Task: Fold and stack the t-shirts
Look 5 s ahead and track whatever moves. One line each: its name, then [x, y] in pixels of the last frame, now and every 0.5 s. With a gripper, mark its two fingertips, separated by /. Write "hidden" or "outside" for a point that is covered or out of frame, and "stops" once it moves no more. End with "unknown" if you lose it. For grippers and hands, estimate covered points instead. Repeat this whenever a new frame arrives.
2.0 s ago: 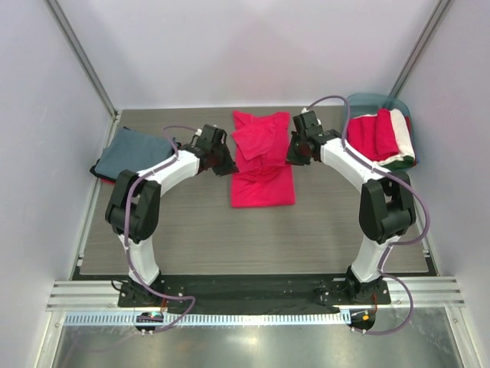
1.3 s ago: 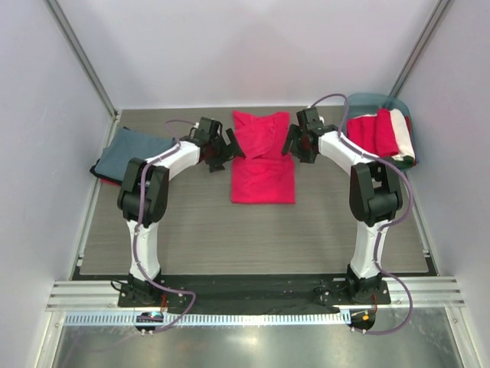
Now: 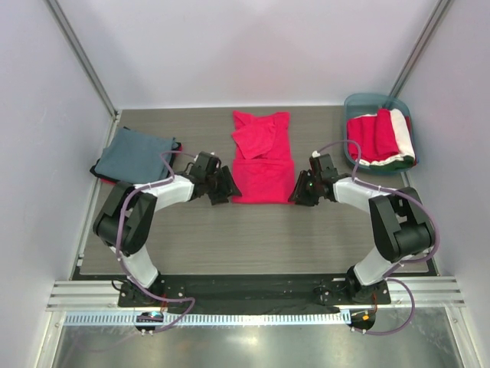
red t-shirt: [263, 159] [263, 159] [263, 162] [264, 164] [264, 164] [263, 169] [261, 176] [260, 175] [260, 174] [259, 171] [259, 167]
robot's left gripper: [229, 200]/[241, 194] [235, 200]/[241, 197] [237, 202]/[238, 202] [231, 213]/[241, 209] [235, 210]/[241, 207] [239, 208]/[239, 208] [233, 220]/[233, 220] [232, 207]/[232, 207] [231, 180]/[231, 180] [233, 165]/[233, 165] [230, 149]/[230, 149]
robot's right gripper: [289, 200]/[295, 203] [291, 201]/[291, 201] [292, 202]/[292, 202] [294, 204]/[294, 204] [294, 205]/[294, 205] [294, 208]/[294, 208] [295, 213]/[295, 213] [300, 198]/[300, 198] [296, 174]/[296, 174] [292, 160]/[292, 160] [287, 143]/[287, 143]

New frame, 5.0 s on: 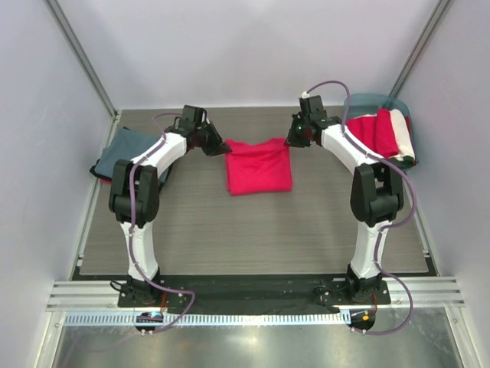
robot's left gripper: [230, 150]/[230, 150] [217, 147]/[233, 133] [218, 148]/[232, 139] [220, 152]/[234, 143] [187, 146]/[211, 142] [162, 151]/[185, 156] [156, 155]/[173, 159] [154, 159]/[172, 163] [159, 162]/[167, 164] [168, 161]/[168, 161] [168, 158]/[189, 162]
robot's right gripper: [287, 144]/[287, 144] [281, 137]/[295, 142] [281, 141]/[292, 144] [279, 145]/[290, 149] [278, 145]/[288, 149] [277, 145]/[287, 149] [278, 148]/[283, 150] [277, 148]/[282, 150] [277, 148]/[282, 150] [279, 149]/[279, 150] [280, 151]/[281, 151]

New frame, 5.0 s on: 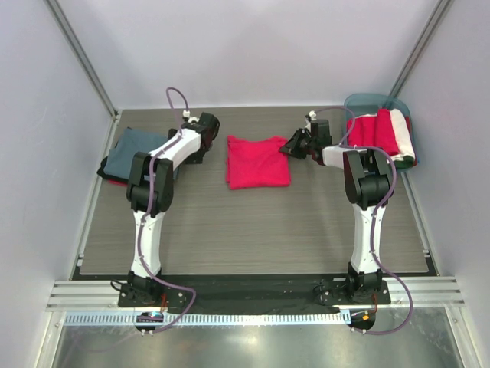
red t-shirt: [258, 163] [258, 163] [258, 163] [258, 163] [258, 163] [250, 169] [209, 171] [160, 157] [141, 164] [140, 157] [141, 152]
robot's left gripper: [167, 158]/[187, 162] [197, 140]/[222, 141] [216, 156]/[236, 153] [224, 149]/[237, 143] [236, 147]/[238, 146] [230, 154]/[231, 154] [188, 149]/[188, 149] [135, 136]/[135, 135] [120, 139]/[121, 138] [114, 130]/[114, 129] [115, 129]/[116, 129]
robot's right gripper: [280, 151]/[281, 151] [278, 145]/[286, 150] [280, 143]/[287, 147] [278, 143]/[285, 146] [279, 145]/[280, 146] [271, 150]/[271, 150] [228, 153]/[228, 153] [180, 140]/[181, 140] [163, 152]/[164, 152] [162, 146]/[162, 146] [159, 134]/[159, 134]

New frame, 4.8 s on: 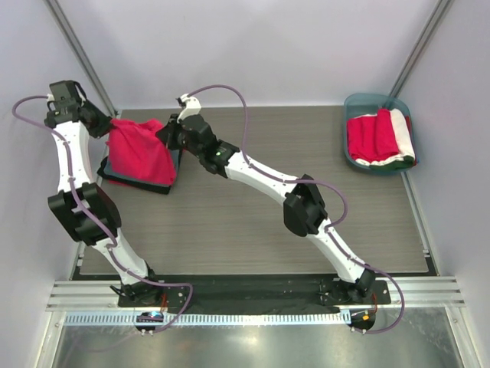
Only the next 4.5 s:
red t-shirt: [140, 152] [143, 153] [129, 152] [134, 152] [138, 156] [142, 154] [146, 154] stops
robot's left gripper: [113, 127]/[114, 127] [116, 128]/[116, 128] [105, 123]/[105, 123] [104, 126]/[104, 125] [109, 132]/[109, 132] [118, 131]/[118, 131] [122, 137]/[130, 118] [126, 147]/[133, 126] [147, 147]/[159, 126] [206, 190]/[226, 183]
robot's right gripper: [157, 135]/[158, 135] [166, 140]/[167, 140] [155, 146]/[155, 146] [153, 140]/[154, 140] [162, 140]/[162, 140] [170, 135]/[170, 135] [178, 135]/[194, 138] [188, 136]/[204, 136] [228, 145]/[248, 143] [284, 192]/[306, 190]

